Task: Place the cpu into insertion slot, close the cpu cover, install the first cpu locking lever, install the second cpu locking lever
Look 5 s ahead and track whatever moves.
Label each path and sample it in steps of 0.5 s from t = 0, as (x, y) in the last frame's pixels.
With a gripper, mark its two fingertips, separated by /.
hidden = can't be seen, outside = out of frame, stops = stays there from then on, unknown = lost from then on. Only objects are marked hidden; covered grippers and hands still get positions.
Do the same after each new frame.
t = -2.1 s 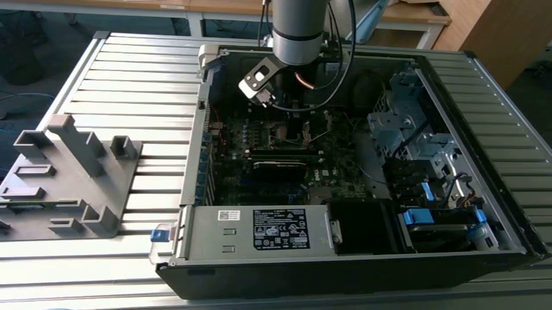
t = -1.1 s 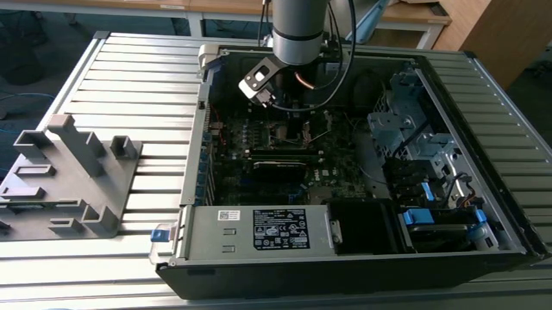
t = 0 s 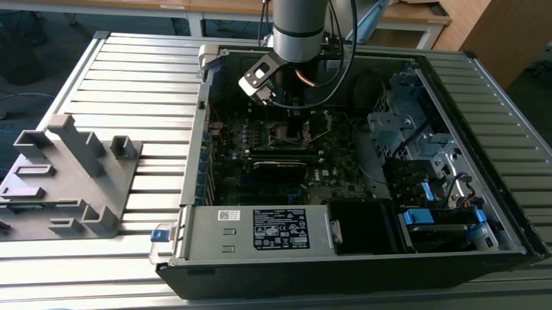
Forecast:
gripper: (295, 137)/(292, 119) (294, 136)/(292, 121) (294, 133)/(293, 124) (294, 130)/(293, 127) (293, 129)/(293, 129) (291, 129)/(291, 129) (290, 130)/(290, 129) stops

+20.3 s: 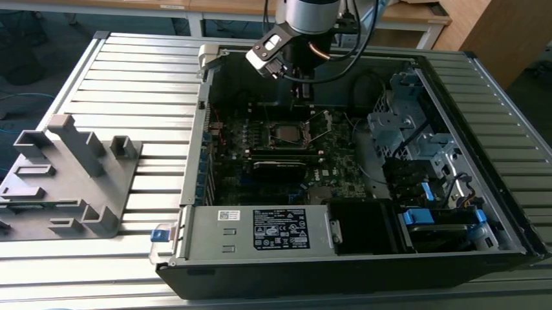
gripper: (298, 114)/(298, 114) (301, 114)/(301, 113) (305, 114)/(305, 113) (309, 113)/(309, 113) (310, 113)/(310, 113) stops

